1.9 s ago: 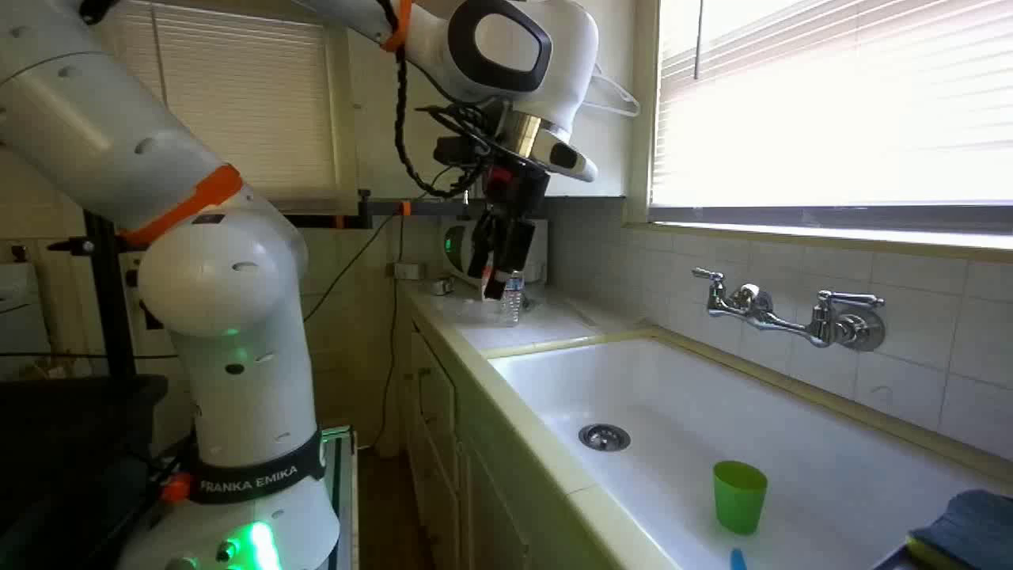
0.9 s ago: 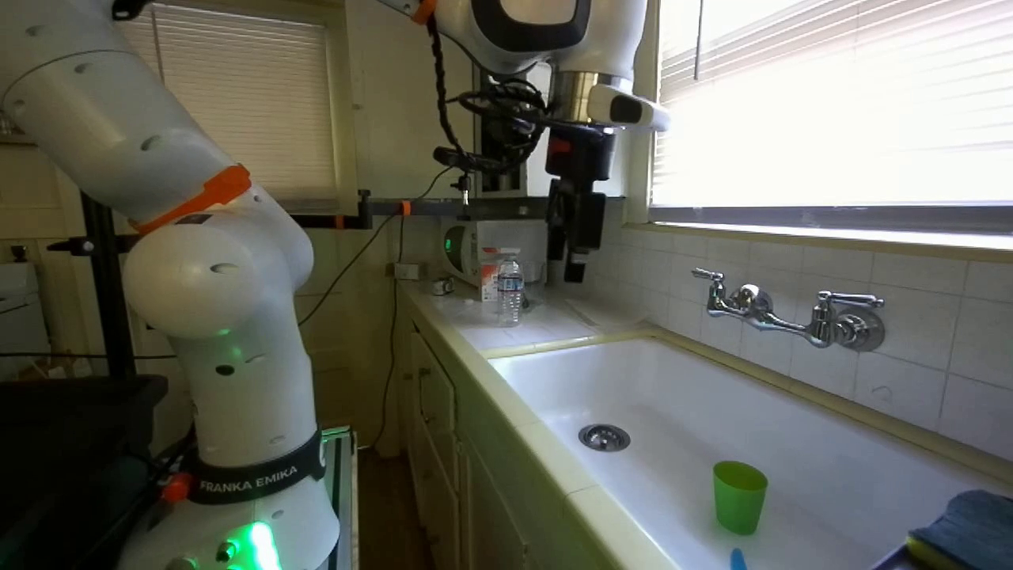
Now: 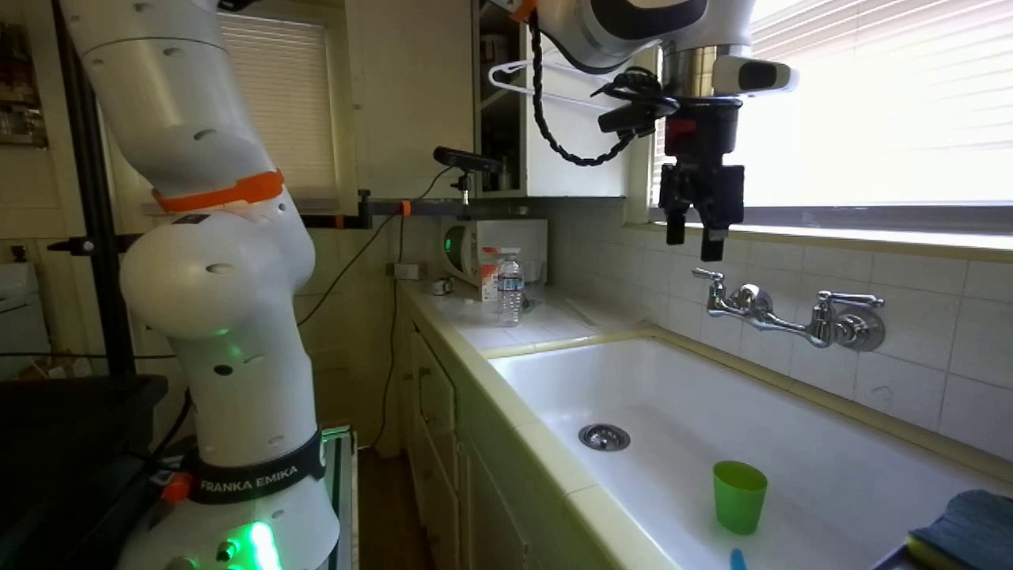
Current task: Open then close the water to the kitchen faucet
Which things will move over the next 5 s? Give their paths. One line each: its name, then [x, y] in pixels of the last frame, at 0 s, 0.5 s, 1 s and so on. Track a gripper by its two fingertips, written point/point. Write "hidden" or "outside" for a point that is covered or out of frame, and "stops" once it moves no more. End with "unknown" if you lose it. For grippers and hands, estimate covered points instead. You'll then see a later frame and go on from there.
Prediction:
gripper: [711, 261]/[676, 247] [743, 254]/[709, 238] [821, 259]/[779, 240] [864, 271]/[811, 252] [898, 276]/[838, 257] [917, 279]/[855, 259] [944, 288]/[878, 267] [937, 303]/[870, 283] [947, 316]/[876, 297] stops

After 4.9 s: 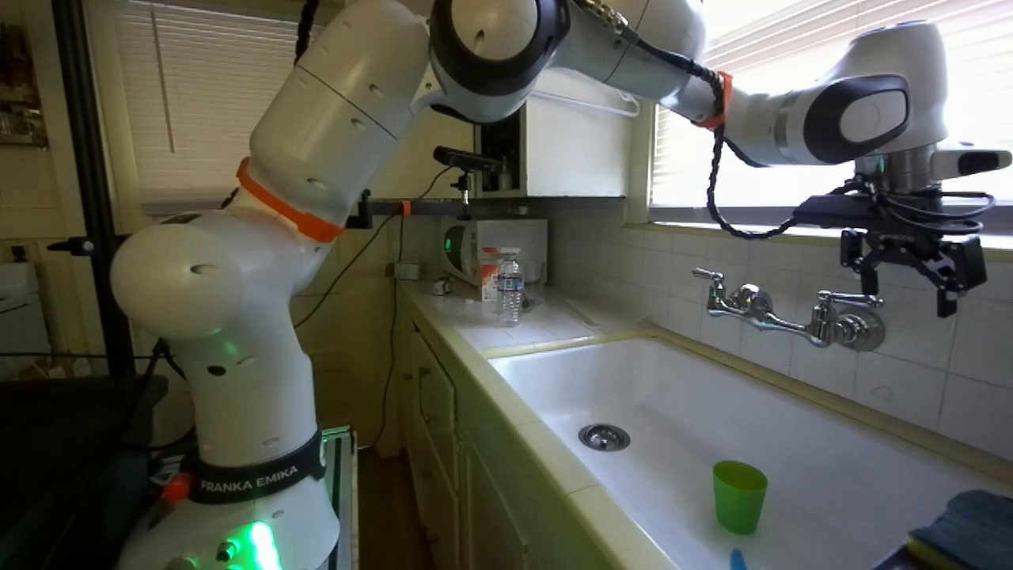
gripper: [947, 315]/[874, 298] [938, 313]/[869, 296] [927, 324]/[859, 305] [939, 312]/[873, 290] [951, 335]/[883, 310] stops

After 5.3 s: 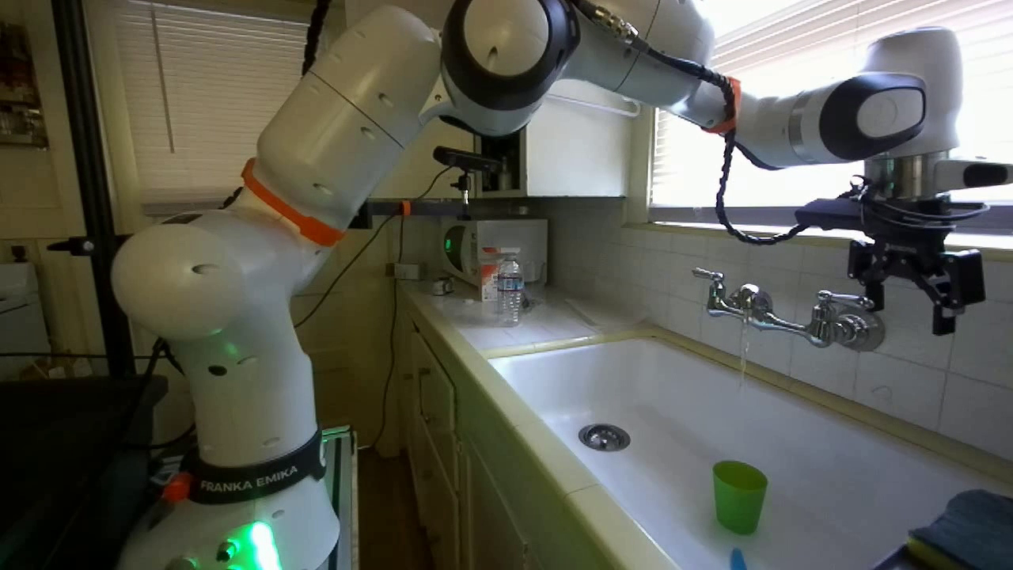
gripper: [945, 334]/[879, 314] [944, 334]/[878, 314] [978, 341]/[903, 323] [939, 335]/[867, 318] [898, 331]/[833, 312] [905, 330]/[840, 311] [913, 335]/[847, 314] [916, 340]/[851, 318] [915, 343]/[851, 318] [921, 339]/[855, 315] [923, 314]/[852, 293]

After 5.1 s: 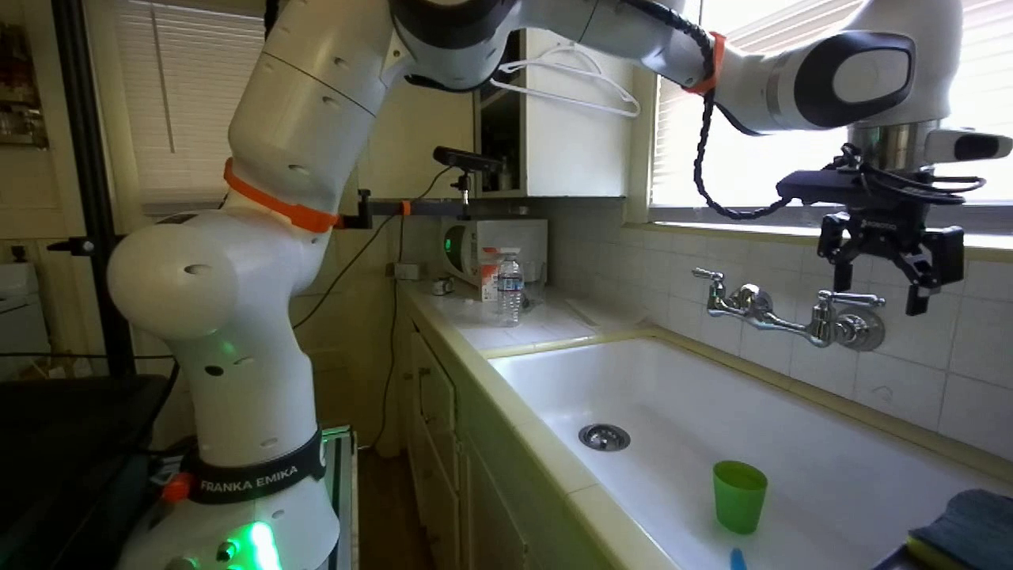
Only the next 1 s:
gripper: [917, 314]/[846, 293] [877, 325]/[806, 304] [850, 325]/[780, 306]

